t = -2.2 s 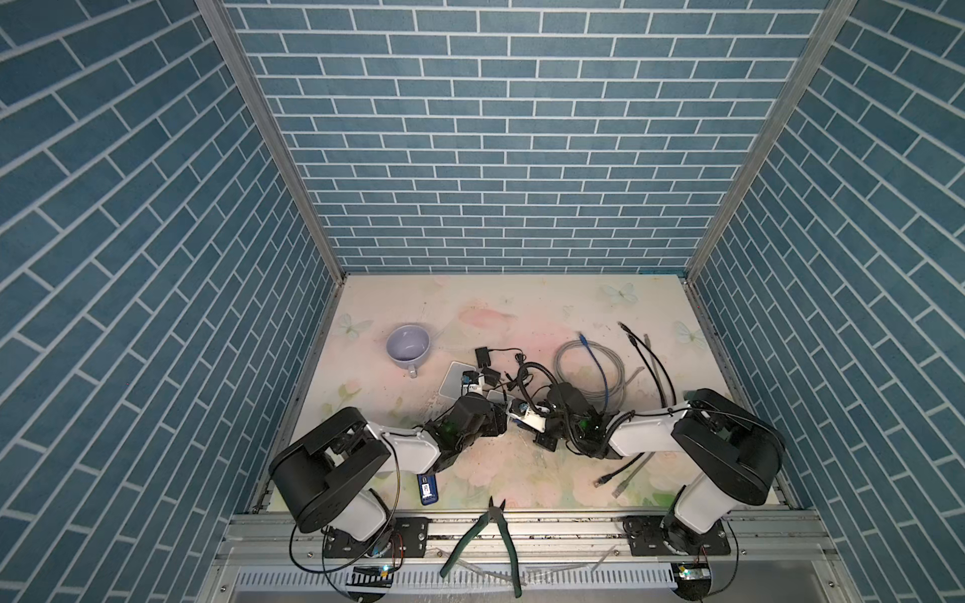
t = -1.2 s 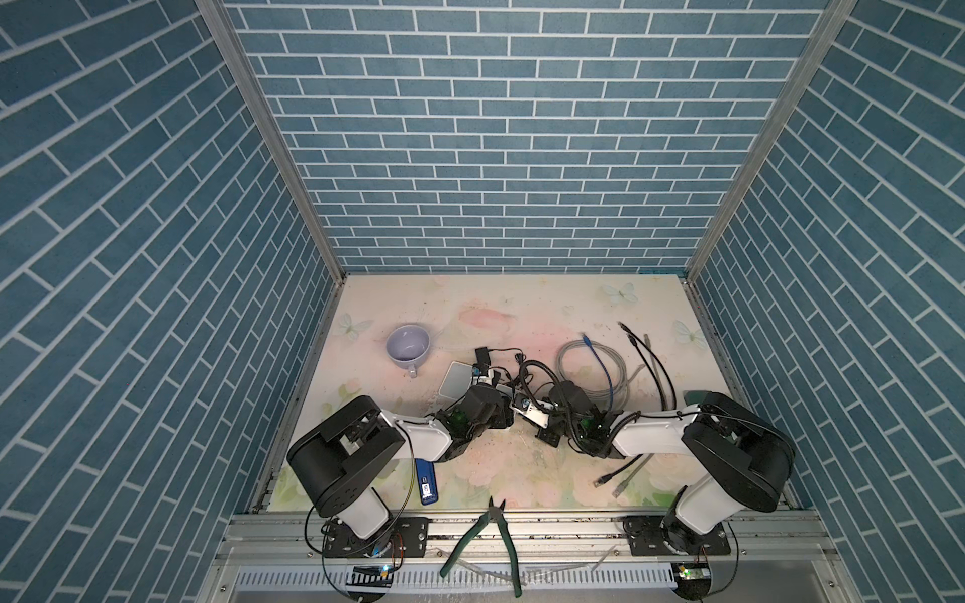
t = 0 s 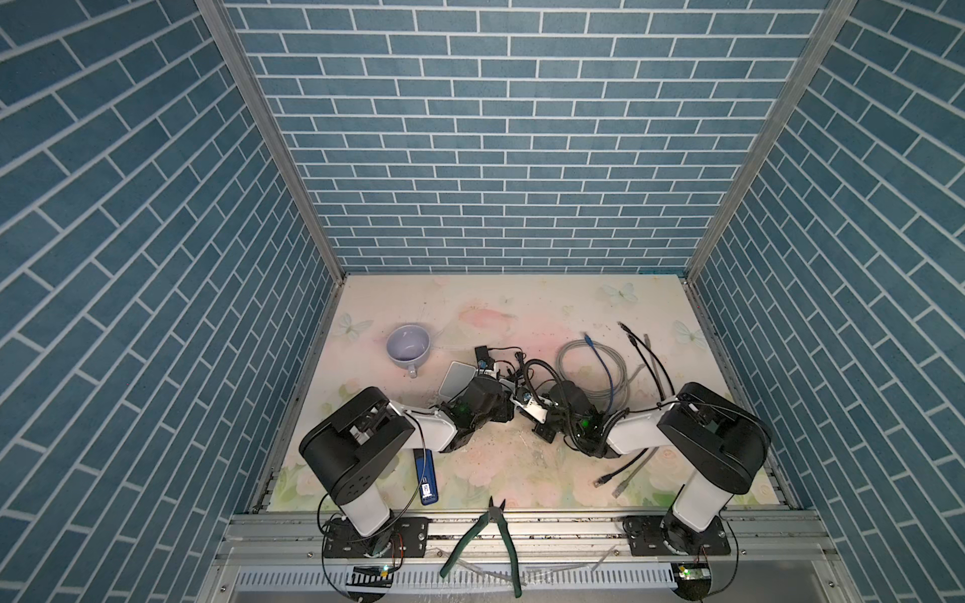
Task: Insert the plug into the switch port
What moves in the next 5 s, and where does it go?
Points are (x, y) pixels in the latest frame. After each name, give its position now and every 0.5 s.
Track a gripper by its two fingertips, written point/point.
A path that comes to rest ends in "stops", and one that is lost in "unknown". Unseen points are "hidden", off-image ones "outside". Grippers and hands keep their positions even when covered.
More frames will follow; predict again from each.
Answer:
robot's left gripper: (495, 397)/(517, 399) (497, 395)/(519, 397) (495, 400)/(522, 405) (492, 402)/(525, 407) (469, 389)/(506, 395) (461, 389)/(499, 395) (461, 387)/(498, 393) (462, 389)/(499, 396) (475, 392)/(510, 404) stops
robot's right gripper: (520, 412)/(522, 409) (520, 410)/(522, 407) (522, 413)/(523, 410) (524, 409)/(526, 406) (519, 397)/(521, 393) (523, 403)/(525, 398) (527, 411)/(532, 398) (543, 408)/(549, 393) (594, 417)/(598, 402) (619, 440)/(621, 426) (634, 447)/(635, 433)

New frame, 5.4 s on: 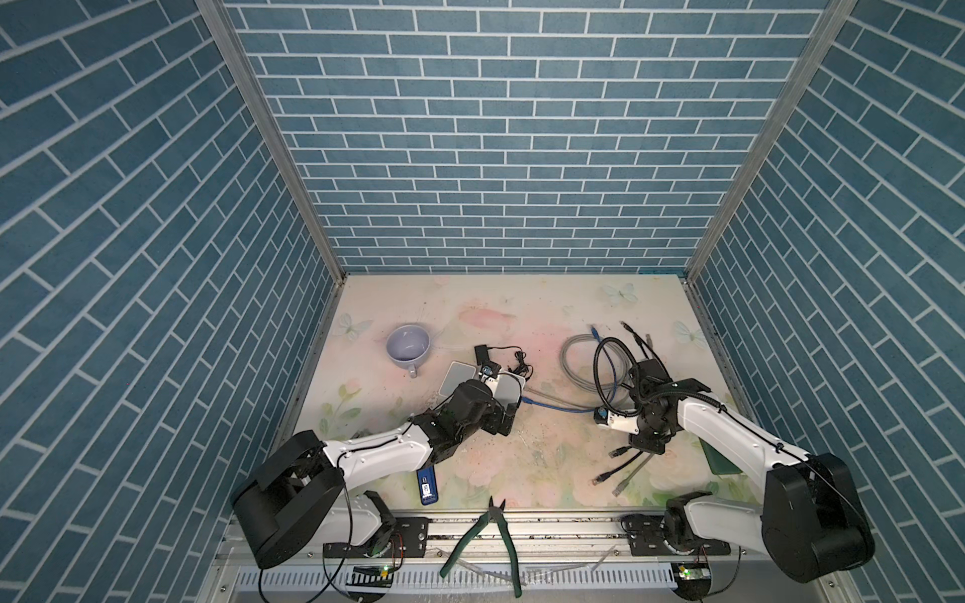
black ethernet cable: (657, 395) (657, 395) (657, 395) (659, 394) (660, 392) (662, 391) (649, 392) (635, 393) (621, 395) stops
robot's left gripper: (483, 389)/(517, 405) (481, 392)/(515, 409) (480, 393)/(513, 410) (480, 394)/(513, 411) (480, 394)/(513, 411) (480, 395)/(513, 411) (480, 395)/(513, 412) (484, 389)/(515, 413) (501, 401)/(524, 425) (512, 392)/(532, 417) (523, 401)/(532, 417)
robot's right gripper: (636, 447)/(637, 434) (634, 448)/(634, 438) (633, 445)/(633, 432) (633, 450)/(633, 437) (629, 448)/(629, 436) (624, 431)/(623, 429) (603, 423)/(603, 421) (563, 414)/(562, 412) (544, 406)/(544, 404) stops

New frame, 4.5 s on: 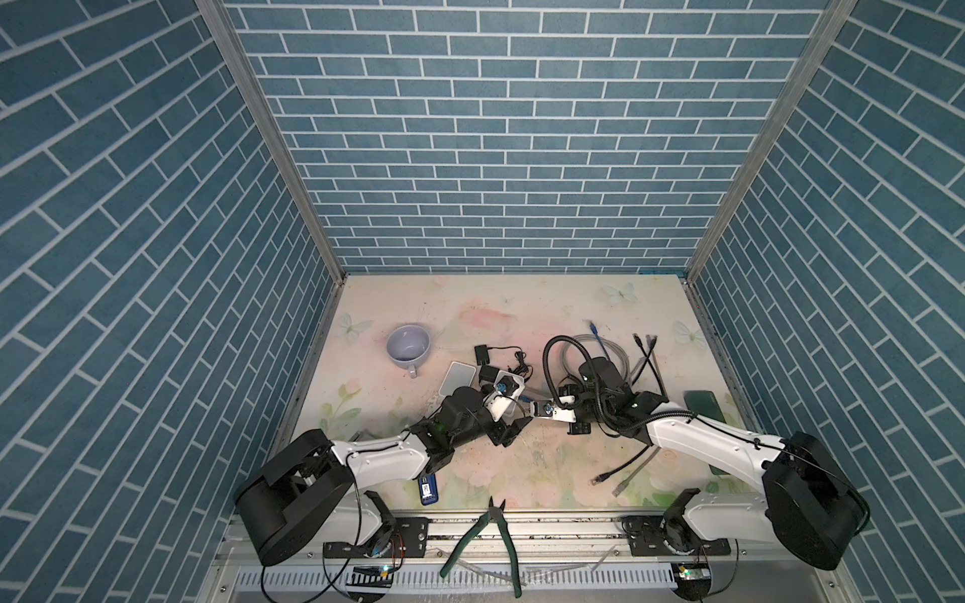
robot's left gripper: (512, 392)/(531, 417) (524, 402)/(532, 418) (530, 411)/(534, 419) (531, 413)/(533, 418) (526, 416)/(528, 421) (527, 422)/(529, 428) (528, 420)/(529, 426) (526, 419)/(528, 424) (516, 408)/(524, 426) (484, 392)/(505, 410) (463, 398)/(494, 411)

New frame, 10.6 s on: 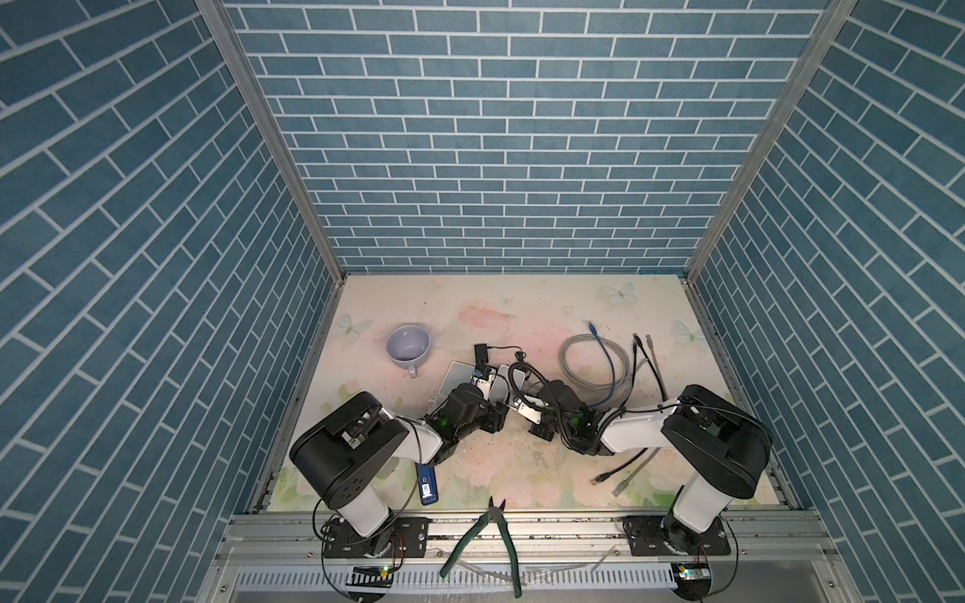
white network switch: (505, 390) (505, 386) (505, 382) (508, 371) (517, 351) (534, 339) stops
blue ethernet cable: (596, 380) (596, 379) (596, 378) (597, 373) (602, 365) (610, 358) stops
coiled gray cable: (594, 365) (594, 364) (594, 364) (595, 361) (600, 356) (612, 351) stops
robot's left gripper: (492, 399)/(512, 406) (493, 396)/(513, 403) (493, 400)/(517, 409) (490, 383)/(522, 398) (476, 385)/(509, 400) (474, 391)/(506, 405) (470, 393)/(503, 406) (463, 393)/(498, 406) stops
robot's right gripper: (521, 410)/(522, 407) (521, 410)/(523, 406) (525, 412)/(527, 409) (523, 396)/(524, 393) (535, 373)/(537, 370) (545, 361)/(548, 359) (543, 354)/(545, 353) (538, 361)/(548, 355) (535, 356)/(545, 350) (534, 372)/(542, 366) (530, 371)/(536, 366)

